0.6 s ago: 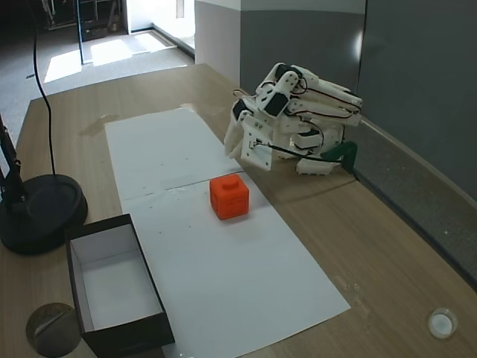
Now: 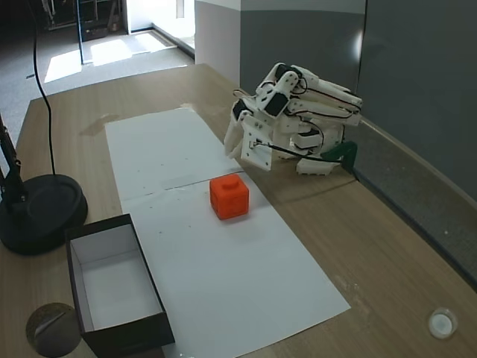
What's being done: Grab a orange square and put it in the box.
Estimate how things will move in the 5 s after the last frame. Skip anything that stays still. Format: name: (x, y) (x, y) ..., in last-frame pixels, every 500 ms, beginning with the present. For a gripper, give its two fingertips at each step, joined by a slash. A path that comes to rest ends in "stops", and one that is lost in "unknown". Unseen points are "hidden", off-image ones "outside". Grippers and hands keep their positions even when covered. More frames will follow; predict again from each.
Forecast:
white robot gripper: (227, 154)/(230, 157) (211, 121)/(218, 138) (194, 88)/(206, 118) (188, 81)/(206, 114) (194, 113)/(225, 134) (201, 145)/(244, 153) (204, 162)/(251, 166) (204, 170)/(250, 173) (204, 177)/(250, 181) (201, 185)/(246, 186) (195, 193)/(241, 191)

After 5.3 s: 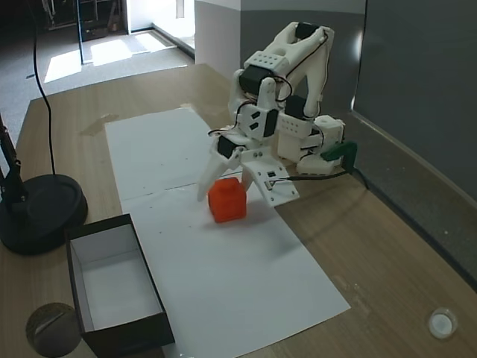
orange block: (227, 200) (217, 192) (156, 161) (119, 186) (107, 234) (116, 267) (127, 283) stops
white robot gripper: (199, 200)/(242, 194) (203, 194)/(230, 188) (138, 157)/(174, 156) (98, 181)/(137, 182) (81, 204)/(126, 214) (99, 182)/(126, 191) outside (262, 5)/(263, 10) (271, 15)/(271, 20) (267, 35)/(267, 40) (236, 66)/(236, 71)

